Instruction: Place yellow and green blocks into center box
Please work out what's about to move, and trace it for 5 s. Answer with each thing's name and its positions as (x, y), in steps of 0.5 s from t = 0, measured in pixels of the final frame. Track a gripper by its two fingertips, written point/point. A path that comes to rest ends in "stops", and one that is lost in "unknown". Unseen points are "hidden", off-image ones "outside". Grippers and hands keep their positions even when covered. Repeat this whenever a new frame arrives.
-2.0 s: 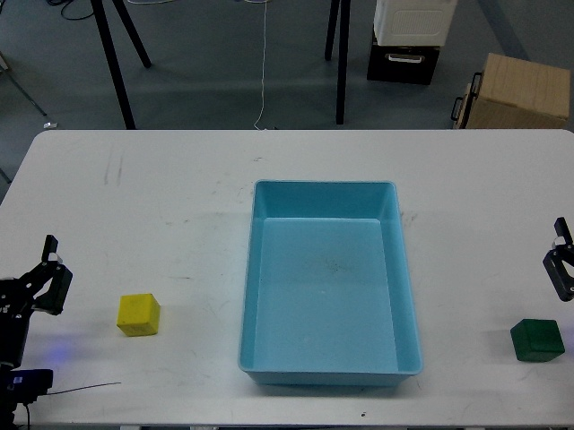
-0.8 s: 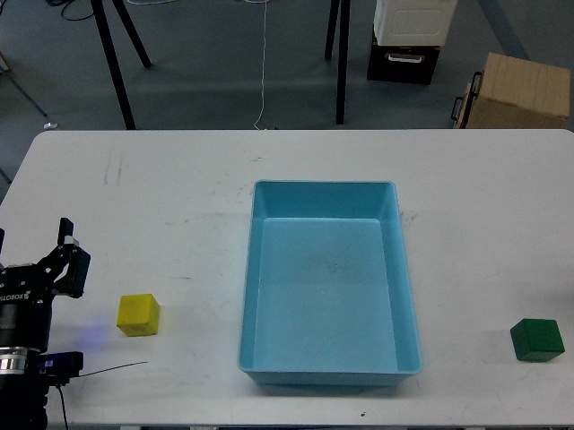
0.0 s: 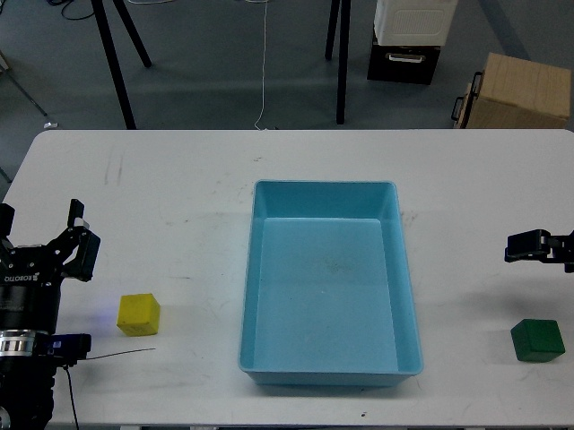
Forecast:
green block: (537, 340) (537, 340) (529, 335) (454, 274) (343, 274) (324, 315) stops
robot's left gripper: (17, 207)/(81, 205) (30, 209)/(93, 208) (31, 211)/(94, 209) (32, 211)/(95, 210) (33, 212)/(96, 210) (33, 208)/(95, 207) (46, 199)/(107, 200) (47, 198)/(109, 199) (43, 200)/(105, 201) (21, 197)/(85, 195) outside/(9, 157)
robot's right gripper: (508, 251)/(562, 264) (506, 312)/(562, 322) (517, 344)/(529, 346) (453, 271)/(454, 271) (322, 272)/(354, 271) (316, 240)/(366, 244) (349, 19)/(355, 85) outside/(527, 76) outside/(555, 227) outside/(551, 228) outside/(554, 238)

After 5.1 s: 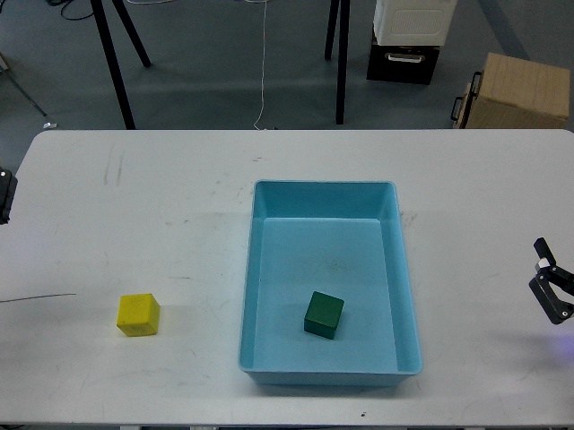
yellow block: (138, 314) (138, 314) (138, 314) (138, 314) (138, 314) (138, 314) (138, 314) (141, 312) (200, 270) (259, 228) (333, 267)
robot's left gripper: outside outside/(33, 81) (182, 101)/(156, 139) (188, 270)/(145, 266) (172, 297)/(129, 288) (161, 285)/(118, 277) (157, 305)/(114, 296) (152, 315)/(129, 309) (129, 307)/(129, 307) (222, 192)/(221, 191) (339, 279)/(312, 254)

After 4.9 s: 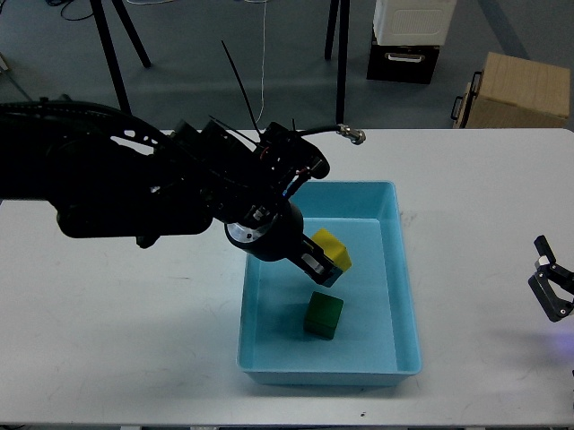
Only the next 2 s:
yellow block: (327, 254) (371, 351) stops
robot's left gripper: (328, 263)/(314, 251) (358, 298)/(318, 266) (414, 71)/(369, 105) outside (4, 124)/(87, 150)
robot's right gripper: outside/(553, 236) outside/(553, 237) outside/(548, 236) outside/(548, 234) outside/(540, 244)

